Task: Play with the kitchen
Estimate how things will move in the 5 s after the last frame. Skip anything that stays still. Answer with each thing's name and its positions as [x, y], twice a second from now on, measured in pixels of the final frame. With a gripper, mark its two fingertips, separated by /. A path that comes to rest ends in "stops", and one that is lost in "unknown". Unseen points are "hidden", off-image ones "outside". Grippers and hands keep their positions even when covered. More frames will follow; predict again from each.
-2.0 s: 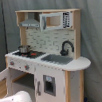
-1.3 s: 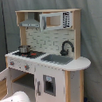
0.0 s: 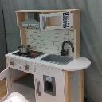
white robot gripper: outside outside outside outside [0, 63]/[6, 65] [5, 62]/[12, 65] [11, 62]/[18, 65] [15, 62]/[22, 65] [18, 63]/[25, 66] [20, 64]/[28, 66] [21, 65]/[29, 67]

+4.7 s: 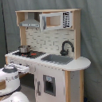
white robot gripper: [21, 64]/[28, 66] [21, 65]/[29, 67] [22, 66]/[29, 67] [24, 66]/[28, 67] [25, 66]/[28, 67] [25, 65]/[29, 67] [25, 65]/[29, 68] [25, 65]/[29, 68] [25, 65]/[28, 69] stops

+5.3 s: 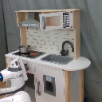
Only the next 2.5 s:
white robot gripper: [26, 64]/[28, 69] [26, 64]/[27, 70] [26, 63]/[27, 71] [20, 62]/[23, 73] [18, 63]/[21, 73] [17, 63]/[20, 74]

